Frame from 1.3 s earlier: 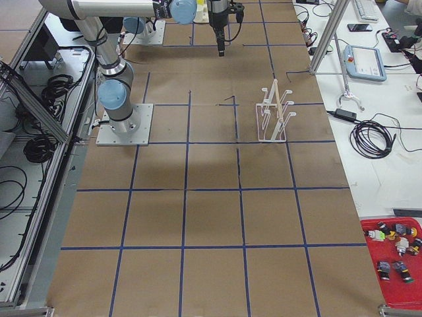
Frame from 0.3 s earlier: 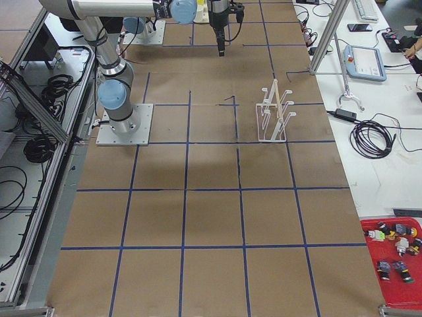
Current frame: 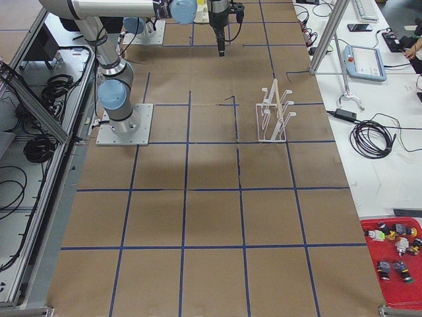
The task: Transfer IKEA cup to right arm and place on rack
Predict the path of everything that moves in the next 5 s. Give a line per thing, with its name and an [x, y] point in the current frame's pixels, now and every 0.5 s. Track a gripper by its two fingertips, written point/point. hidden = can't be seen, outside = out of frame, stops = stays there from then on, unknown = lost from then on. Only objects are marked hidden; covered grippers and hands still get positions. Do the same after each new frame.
robot's left gripper: outside outside outside outside [220, 2]/[220, 10] [220, 10]/[220, 18] [219, 11]/[219, 18] [217, 13]/[217, 14] [218, 7]/[218, 7] outside outside
robot's right gripper: [221, 43]/[222, 56] [221, 43]/[222, 56] [221, 43]/[222, 56] [221, 43]/[222, 56] [221, 43]/[222, 56] [221, 43]/[222, 56] [221, 43]/[222, 56] [222, 43]/[223, 56] [233, 36]/[231, 52] [244, 27]/[236, 45] [242, 24]/[232, 42]

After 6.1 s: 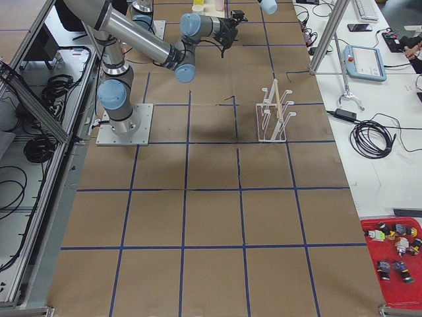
light blue cup: [268, 4] [256, 12] [248, 18] [246, 21] [245, 24] stops
robot's left gripper: [263, 1]/[263, 1] [251, 11]/[250, 11] [239, 19]/[239, 19] [238, 21]/[237, 21] stops
robot's right gripper: [246, 21]/[237, 38] [253, 24]/[243, 41] [254, 29]/[244, 45] [253, 28]/[242, 44] [250, 26]/[240, 42] [247, 26]/[237, 41] [246, 26]/[236, 40] [250, 23]/[240, 37] [254, 21]/[244, 36] [255, 22]/[244, 36] [254, 25]/[247, 35]

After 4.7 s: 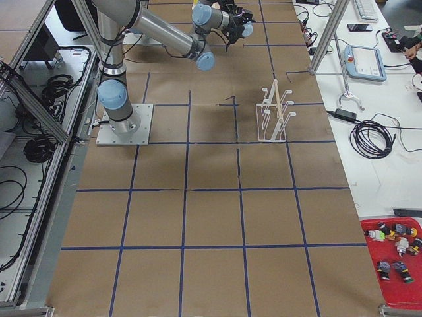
light blue cup: [245, 26] [245, 26] [245, 26] [246, 26] [254, 29] [263, 35] [276, 51] [291, 72] [293, 78] [295, 84] [295, 85]
robot's left gripper: [238, 24]/[237, 24] [238, 23]/[237, 23] [239, 23]/[238, 23] [244, 21]/[235, 22] [248, 12]/[235, 12] outside outside outside/[267, 3] outside/[248, 2] outside outside
robot's right gripper: [255, 22]/[244, 37] [254, 24]/[247, 35] [254, 23]/[247, 34] [254, 22]/[246, 33] [258, 23]/[251, 33] [275, 33]/[270, 46] [284, 47]/[286, 60] [299, 66]/[303, 75] [303, 73]/[308, 82] [302, 78]/[306, 87] [301, 79]/[305, 88]

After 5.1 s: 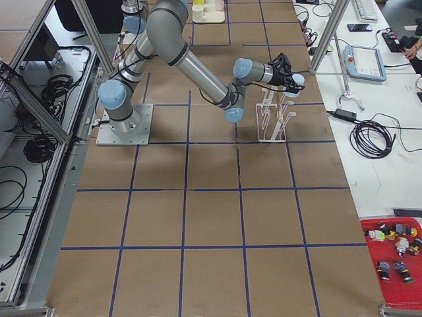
light blue cup: [295, 85] [291, 91] [288, 96] [286, 99] stops
robot's left gripper: outside/[226, 1] outside outside outside outside/[203, 2] [200, 4]/[200, 12] [198, 8]/[199, 16] [199, 9]/[199, 15] [199, 13]/[199, 13] [204, 6]/[204, 6] outside
robot's right gripper: [301, 79]/[305, 88] [299, 76]/[304, 90] [300, 68]/[306, 82] [296, 45]/[299, 62] [279, 24]/[277, 45] [273, 19]/[267, 39] [274, 17]/[268, 36] stops

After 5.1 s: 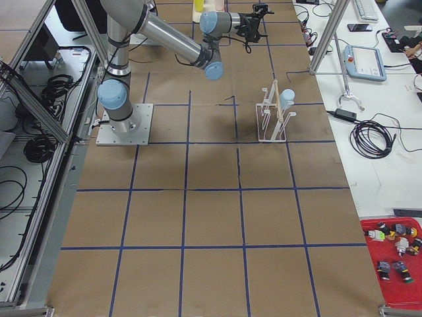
cream white cup: hidden hidden hidden hidden [270, 8] [265, 13] [261, 18] [259, 21] stops
robot's left gripper: outside outside outside outside [265, 7]/[264, 7] [252, 18]/[252, 18] stops
robot's right gripper: [274, 15]/[268, 35] [273, 15]/[267, 35] [273, 16]/[267, 36] [272, 18]/[266, 38] [272, 19]/[266, 39] [273, 19]/[266, 39] [273, 19]/[267, 39] [272, 21]/[265, 40] [268, 26]/[259, 42] [265, 23]/[255, 38] [266, 19]/[256, 34]

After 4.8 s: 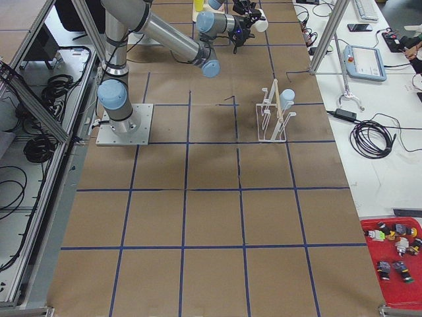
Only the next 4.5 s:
cream white cup: [260, 21] [260, 21] [260, 22] [260, 22] [260, 22] [260, 22] [260, 22] [262, 21] [270, 29] [281, 41]
robot's left gripper: [252, 19]/[252, 19] [252, 20]/[252, 20] [252, 20]/[252, 20] [252, 20]/[252, 20] [252, 20]/[252, 20] [252, 19]/[252, 19] [255, 19]/[251, 19] [259, 14]/[245, 15] [263, 4]/[250, 6] outside
robot's right gripper: [265, 21]/[255, 36] [267, 19]/[258, 34] [268, 16]/[259, 32] [268, 16]/[259, 31] [268, 18]/[259, 32] [268, 19]/[261, 30] [268, 18]/[261, 29] [269, 18]/[262, 28] [275, 18]/[269, 29] [287, 29]/[281, 43]

